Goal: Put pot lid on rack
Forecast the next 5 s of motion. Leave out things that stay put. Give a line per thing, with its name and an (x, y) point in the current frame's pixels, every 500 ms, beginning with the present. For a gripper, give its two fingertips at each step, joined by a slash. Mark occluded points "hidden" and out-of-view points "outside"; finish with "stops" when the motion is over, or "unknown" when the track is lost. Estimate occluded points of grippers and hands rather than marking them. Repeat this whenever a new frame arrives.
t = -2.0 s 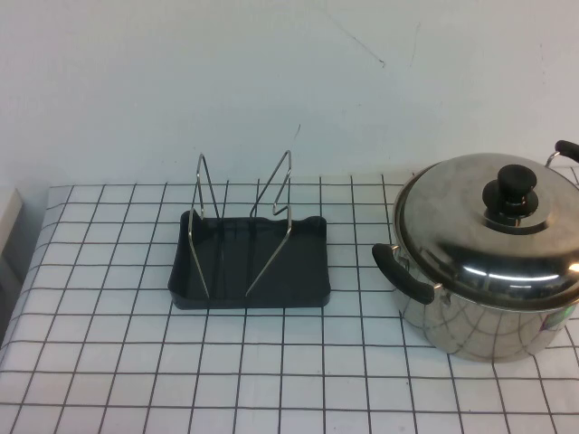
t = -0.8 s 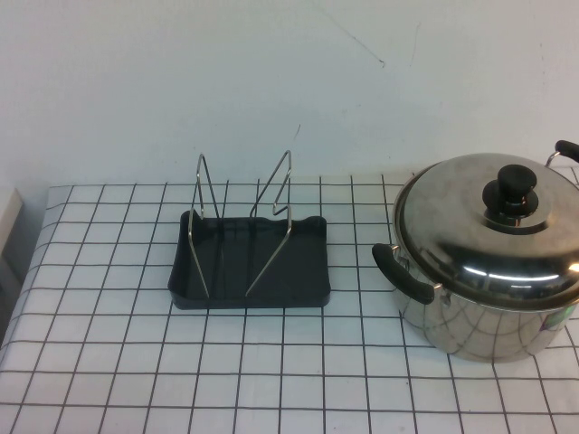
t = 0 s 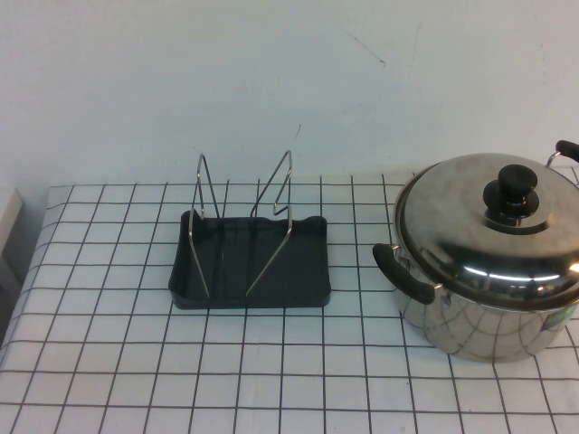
steel pot lid with black knob: (500, 229) (500, 229) (500, 229) (500, 229) (501, 228) (501, 207) (468, 159) (358, 179) (209, 252) (134, 246) (123, 199)
left gripper: outside outside outside outside outside outside (65, 284)/(38, 271) (70, 283)/(39, 277) (78, 281)/(40, 286) (89, 226)/(48, 237) (112, 154)/(73, 165)
right gripper: outside outside outside (499, 149)/(553, 122) (486, 163)/(526, 142) (485, 148)/(517, 132) (458, 95)/(500, 61) (349, 116)/(393, 66) (205, 193)/(240, 136) (177, 181)/(212, 113) (217, 125)/(257, 44)

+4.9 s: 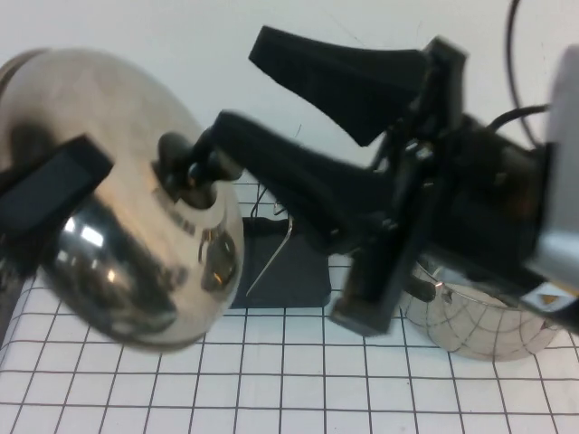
steel pot lid with black knob: (114, 199) (160, 199) (207, 199) (235, 200) stops
left gripper: (100, 154)/(59, 167) (162, 155)/(129, 158) (225, 156)/(199, 149) (271, 158)/(246, 144) (249, 135)/(227, 122) (124, 62)/(116, 54) outside outside (59, 159)/(56, 125) (157, 195)/(150, 174) (156, 204)/(148, 191)

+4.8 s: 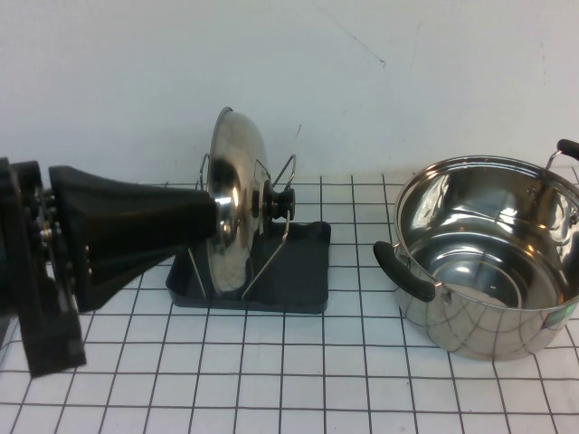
left gripper: (215, 217)/(206, 203) (67, 185)/(60, 174) outside outside outside outside outside outside outside outside outside

